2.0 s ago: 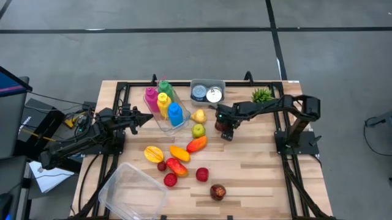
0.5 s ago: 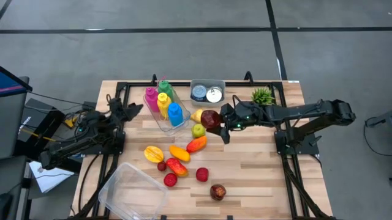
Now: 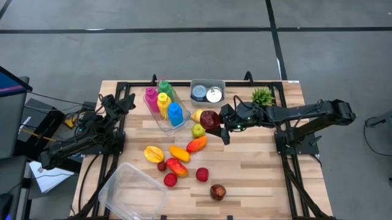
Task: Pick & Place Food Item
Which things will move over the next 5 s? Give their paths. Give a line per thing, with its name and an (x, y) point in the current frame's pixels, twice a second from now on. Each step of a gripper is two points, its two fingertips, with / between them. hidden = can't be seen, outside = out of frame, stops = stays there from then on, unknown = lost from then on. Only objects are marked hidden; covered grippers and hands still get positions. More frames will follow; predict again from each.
dark red pomegranate: (210, 120) (210, 120) (210, 120) (209, 120) (209, 121) (209, 122) (209, 122) (209, 122) (209, 122) (203, 121) (196, 120)
robot's left gripper: (135, 94)/(135, 94) (121, 94)/(121, 94) (129, 89)/(126, 92) (176, 100)/(166, 114) (188, 104)/(184, 120) (196, 108)/(193, 126) (202, 110)/(198, 127) (206, 111)/(203, 127) (212, 113)/(209, 128) (212, 114)/(209, 127) (207, 110)/(203, 125)

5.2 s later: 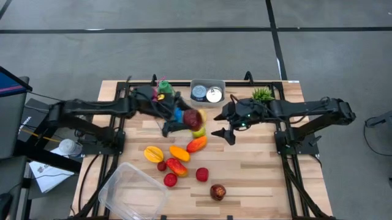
dark red pomegranate: (193, 119) (143, 163) (129, 187) (133, 193) (132, 199) (133, 200) (142, 203) (149, 202) (149, 197) stops
robot's left gripper: (196, 113)/(191, 127) (146, 157)/(139, 167) (132, 185)/(125, 200) (138, 185)/(132, 201) (136, 192)/(129, 208) (139, 193)/(133, 209) (137, 193)/(133, 211) (130, 202)/(125, 217) (147, 157)/(143, 162) (158, 130)/(156, 145) (163, 142)/(162, 156)
robot's right gripper: (211, 133)/(213, 121) (216, 140)/(218, 126) (215, 140)/(218, 127) (215, 139)/(218, 126) (215, 140)/(218, 127) (215, 140)/(218, 127) (215, 140)/(218, 127) (215, 140)/(218, 127) (215, 140)/(218, 127) (221, 132)/(219, 116) (260, 111)/(258, 97)

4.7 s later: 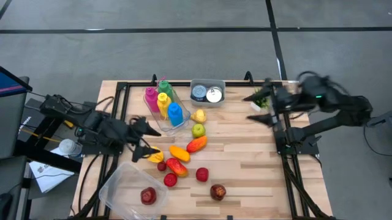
dark red pomegranate: (148, 196) (148, 196) (148, 196) (148, 196) (148, 196) (149, 196) (152, 199) (156, 202) (154, 198) (152, 194) (152, 194)
robot's left gripper: (161, 136)/(160, 151) (164, 142)/(163, 157) (163, 142)/(161, 158) (161, 146)/(159, 161) (161, 146)/(159, 161) (161, 147)/(159, 162) (158, 144)/(156, 157) (159, 144)/(156, 156) (158, 148)/(153, 159) (156, 153)/(153, 159) (154, 155)/(154, 156)
robot's right gripper: (245, 118)/(242, 102) (253, 114)/(251, 102) (242, 123)/(242, 123) (248, 129)/(248, 129) (257, 124)/(257, 124) (248, 131)/(248, 131) stops

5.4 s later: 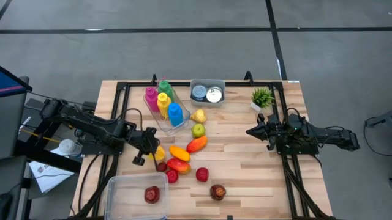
yellow starfruit: (155, 152) (142, 168) (129, 185) (124, 194) (126, 195) (128, 196) (128, 196) (125, 194) (126, 192) (127, 190) (127, 188)
robot's left gripper: (156, 152)/(156, 152) (158, 142)/(158, 142) (130, 177)/(130, 177) (125, 197)/(125, 197) (129, 197)/(129, 197) (131, 197)/(131, 197) (129, 193)/(128, 194) (125, 194)/(125, 194) (126, 192)/(123, 198) (128, 190)/(125, 197) (154, 137)/(151, 144)

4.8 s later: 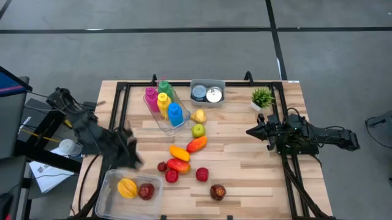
robot's left gripper: (144, 164)/(140, 169) (174, 135)/(172, 144) (185, 144)/(182, 153) (184, 149)/(180, 159) (171, 148)/(168, 158) (164, 156)/(159, 165) (166, 162)/(160, 170) stops

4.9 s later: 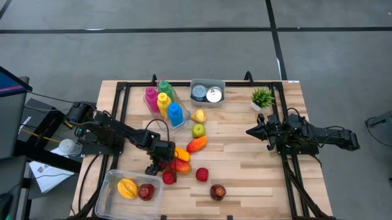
small dark red plum: (162, 164) (160, 163) (152, 156) (136, 168) (124, 189) (118, 201) hidden (126, 200) (128, 200) stops
robot's left gripper: (166, 163)/(162, 171) (165, 161)/(162, 168) (160, 153)/(158, 161) (138, 163)/(134, 166) (126, 194)/(122, 200) (120, 200)/(118, 208) (120, 199)/(118, 209) (117, 206)/(115, 213) (160, 138)/(157, 142) (169, 148)/(172, 151) (178, 159)/(179, 160)

